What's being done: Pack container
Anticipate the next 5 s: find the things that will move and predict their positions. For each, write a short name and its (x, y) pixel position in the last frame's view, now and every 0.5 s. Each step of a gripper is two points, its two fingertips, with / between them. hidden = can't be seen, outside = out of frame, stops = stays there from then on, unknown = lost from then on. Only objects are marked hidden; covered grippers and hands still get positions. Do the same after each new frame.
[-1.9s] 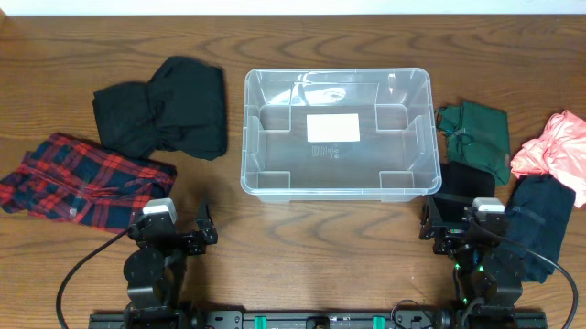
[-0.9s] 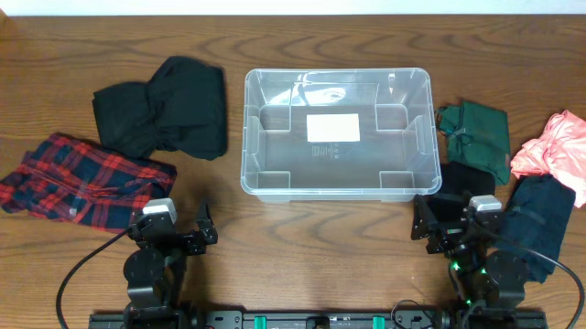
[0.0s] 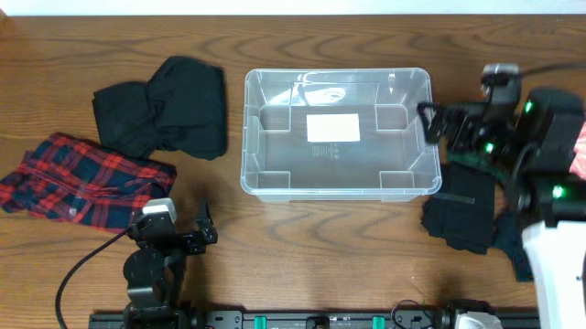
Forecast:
pink garment: (555, 155) (555, 155) (555, 155) (555, 155) (538, 129) (511, 86) (422, 52) (309, 96) (288, 133) (292, 146) (294, 149)
robot's right gripper: (432, 102)/(475, 105) (565, 106)/outside (578, 148)/outside (575, 160)/outside (560, 161)/(567, 175) (560, 134)/(561, 136) (442, 44)/(443, 45) (302, 90)/(304, 91) (296, 122)/(297, 124) (288, 139)/(312, 153) (386, 101)/(430, 117)

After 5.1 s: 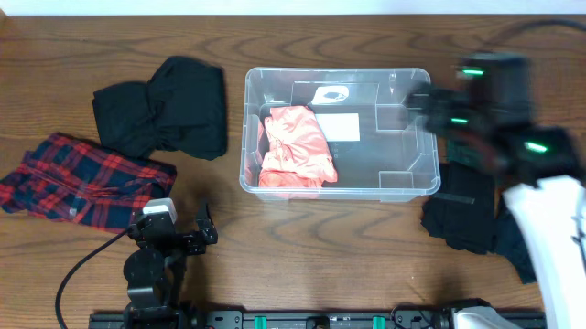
green folded garment: (476, 139) (476, 139) (476, 139) (475, 131) (485, 104) (387, 88) (331, 126) (339, 140) (347, 154) stops
robot's right gripper: (433, 100)/(477, 123) (517, 127)/(546, 159) (488, 136)/(506, 159) (485, 145)/(486, 145) (520, 90)/(521, 91) (399, 82)/(399, 83) (338, 114)/(338, 115) (349, 143)/(369, 158) (401, 90)/(431, 102) (521, 141)/(553, 180) (570, 211)/(583, 259)

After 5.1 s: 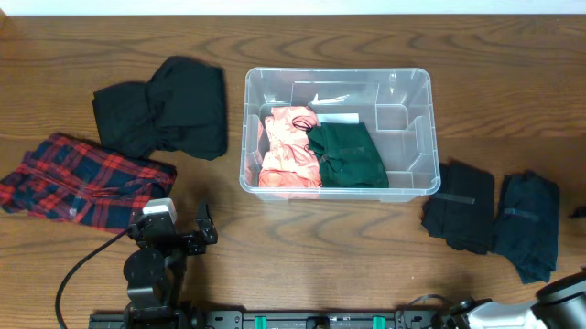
navy folded garment: (528, 224) (527, 224) (516, 205) (490, 156) (463, 108) (396, 109) (385, 136) (385, 143) stops
robot's right gripper: (574, 221)/(584, 268) (542, 218)/(555, 254) (533, 220)/(534, 223) (545, 189)/(545, 190) (483, 114)/(483, 115) (399, 104)/(400, 104) (390, 101)/(417, 127) (535, 146)/(557, 187) (490, 191)/(508, 223) (463, 186)/(469, 193) (494, 176)/(499, 182)

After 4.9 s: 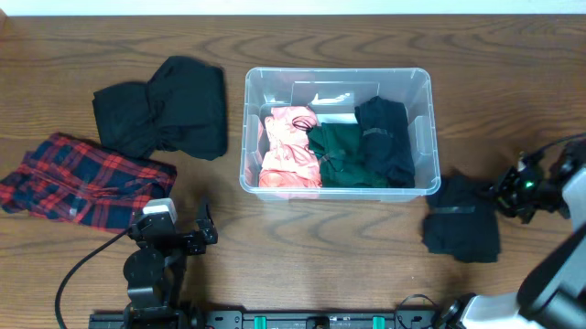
small black folded garment: (461, 218) (429, 136) (368, 103) (307, 114) (299, 136) (304, 146) stops
robot's left gripper: (158, 201)/(204, 197) (158, 201)/(204, 197) (158, 201)/(204, 197) (158, 201)/(204, 197) (158, 201)/(204, 197) (158, 201)/(204, 197) (158, 201)/(204, 197) (158, 201)/(204, 197) (156, 198)/(202, 194) (92, 192)/(142, 165) (109, 168)/(151, 139)
robot's right gripper: (479, 190)/(484, 195) (496, 102)/(501, 105) (368, 56)/(373, 59) (317, 78)/(321, 81) (308, 111)/(313, 115) (339, 89)/(356, 95) (314, 114)/(314, 114) (298, 138)/(314, 134) (358, 44)/(405, 43) (510, 50)/(540, 84) (508, 50)/(537, 84)

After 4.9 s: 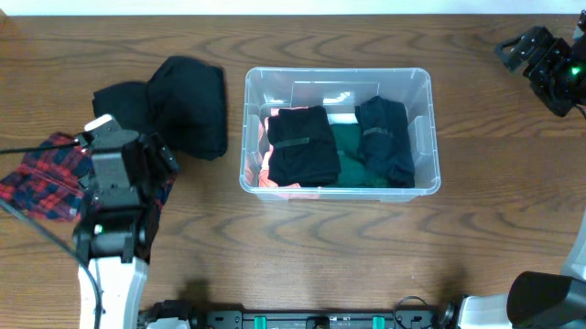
large black garment: (166, 110) (166, 110) (166, 110) (166, 110) (166, 110) (166, 110) (167, 107) (140, 96) (156, 63) (264, 71) (353, 99)
robot's left gripper: (105, 165)/(152, 140) (72, 140)/(107, 102) (53, 137)/(85, 100) (68, 139)/(90, 109) (80, 122)/(103, 97) (97, 126)/(120, 103) (123, 115)/(126, 112) (107, 92)/(107, 91) (85, 25)/(85, 24) (252, 18)/(252, 17) (359, 59)/(360, 59)

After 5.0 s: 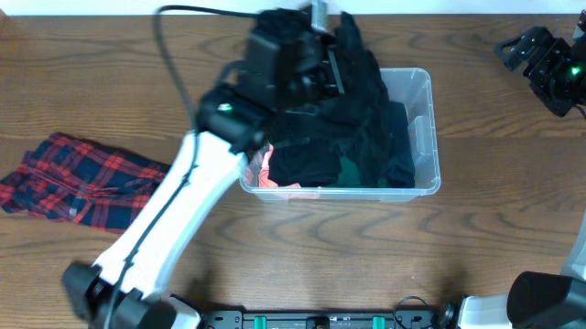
large black garment: (353, 99) (375, 101) (369, 114) (340, 131) stops
red plaid garment: (90, 185) (90, 185) (90, 185) (90, 185) (90, 185) (90, 185) (90, 185) (103, 178) (117, 161) (139, 113) (211, 76)
robot's left gripper: (359, 59)/(360, 59) (393, 49)/(394, 49) (378, 84)/(379, 83) (245, 107)/(278, 88) (115, 130)/(159, 98) (26, 211)/(43, 163) (42, 231)/(51, 189) (66, 192)/(75, 171) (87, 175)/(88, 173) (85, 93)/(86, 90) (215, 59)/(216, 56)

